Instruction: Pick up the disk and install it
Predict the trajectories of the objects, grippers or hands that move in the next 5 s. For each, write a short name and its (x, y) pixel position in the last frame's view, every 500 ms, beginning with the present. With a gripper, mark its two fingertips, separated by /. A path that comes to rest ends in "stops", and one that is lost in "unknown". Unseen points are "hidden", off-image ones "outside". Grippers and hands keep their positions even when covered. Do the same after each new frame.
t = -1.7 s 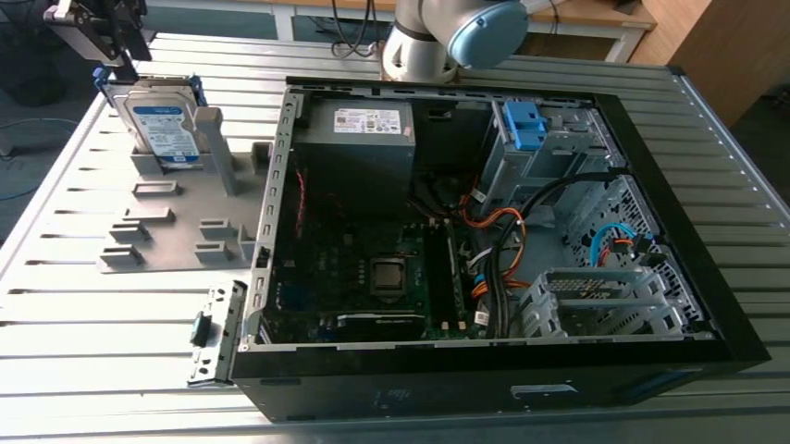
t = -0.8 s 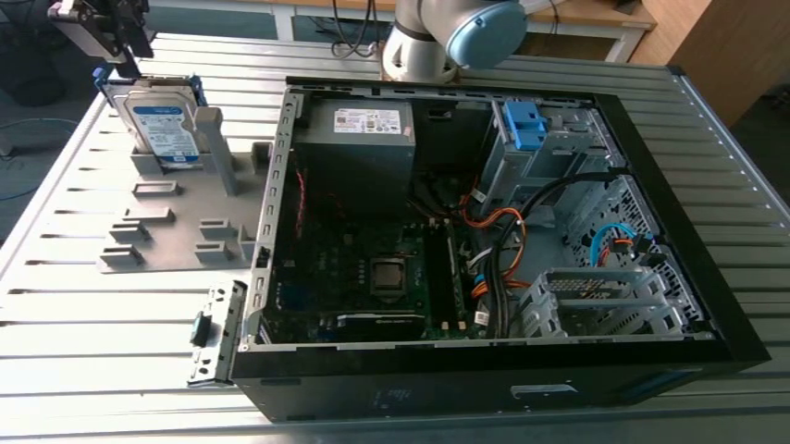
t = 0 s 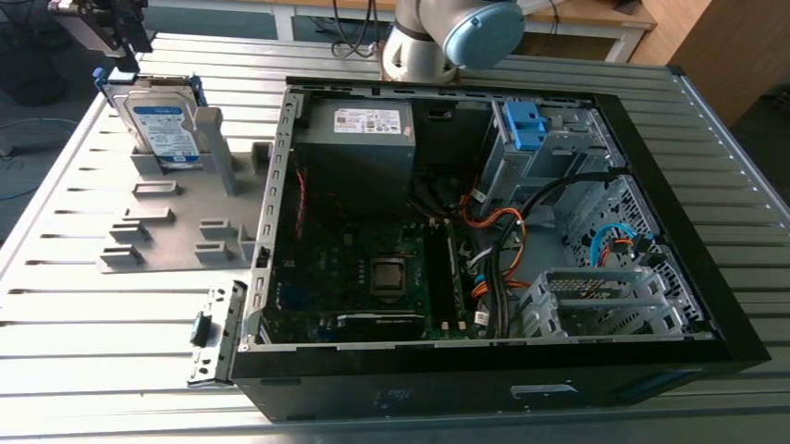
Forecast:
gripper: (143, 52)/(130, 70) (140, 56)/(128, 74) (139, 58)/(130, 75) (138, 58)/(129, 76) (138, 56)/(127, 77) (137, 54)/(125, 78) (132, 61)/(119, 85) (134, 69)/(122, 93) (141, 76)/(130, 100) (144, 82)/(135, 106) (147, 88)/(137, 112)

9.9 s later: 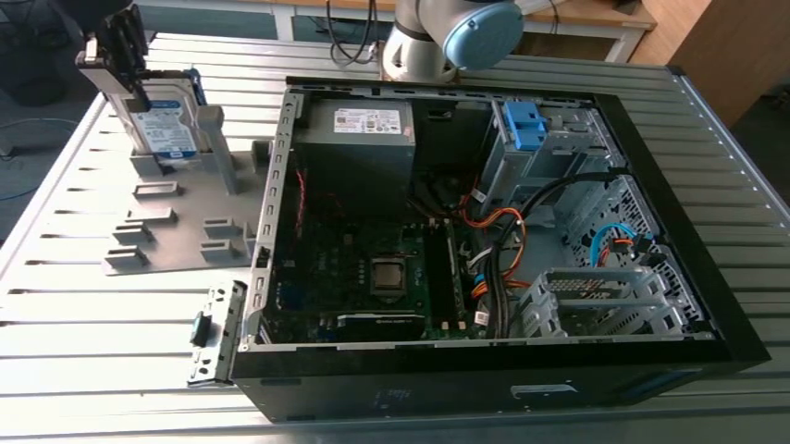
hard drive in blue caddy: (156, 118) (155, 117) (155, 115) (154, 113) (154, 112) (153, 110) (152, 109) stops
gripper: (146, 97)/(141, 110) (145, 95)/(140, 108) (144, 93)/(139, 106) (143, 91)/(138, 104) (143, 89)/(137, 102) (142, 88)/(136, 101) (141, 87)/(136, 100) (141, 86)/(135, 99) stops

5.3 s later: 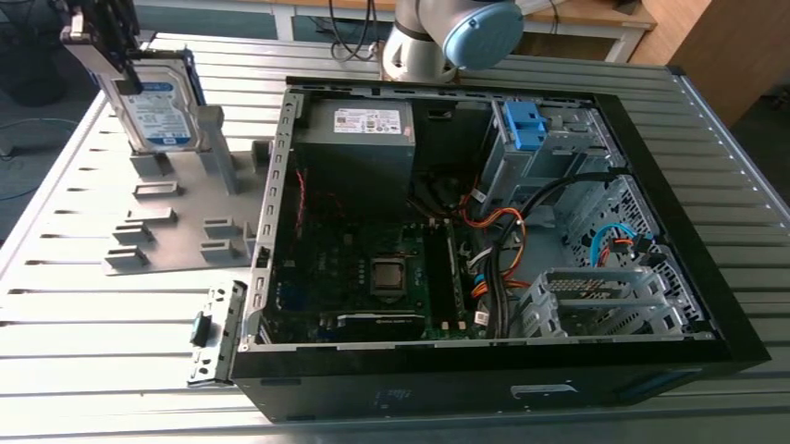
hard drive in blue caddy: (149, 102) (149, 100) (148, 98) (147, 95) (146, 93) (145, 91) (144, 88) (144, 86) stops
gripper: (138, 79)/(132, 92) (137, 77)/(131, 90) (135, 75)/(130, 88) (134, 72)/(128, 85) (133, 69)/(127, 82) (131, 66)/(125, 79) (130, 64)/(124, 77) (129, 62)/(123, 75) (128, 60)/(122, 73) stops

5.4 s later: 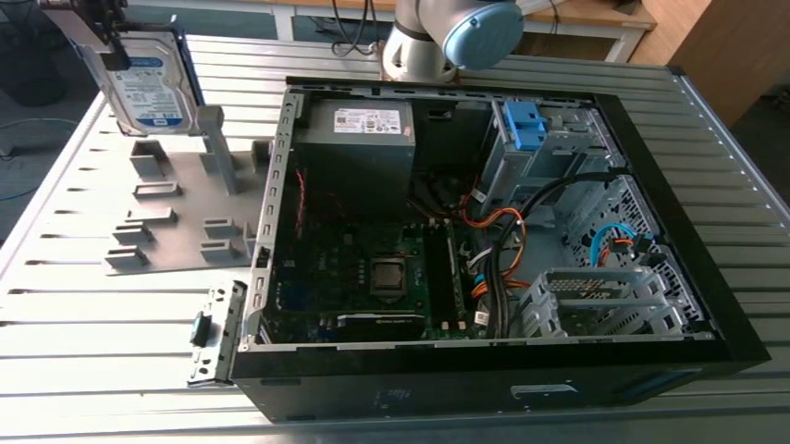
hard drive in blue caddy: (141, 80) (140, 78) (139, 77) (138, 75) (138, 73) (137, 72) (137, 70) stops
gripper: (126, 55)/(119, 68) (125, 53)/(118, 66) (124, 51)/(117, 64) (123, 49)/(116, 62) (122, 47)/(115, 60) (121, 46)/(115, 59) (121, 44)/(114, 57) (120, 42)/(113, 55) stops

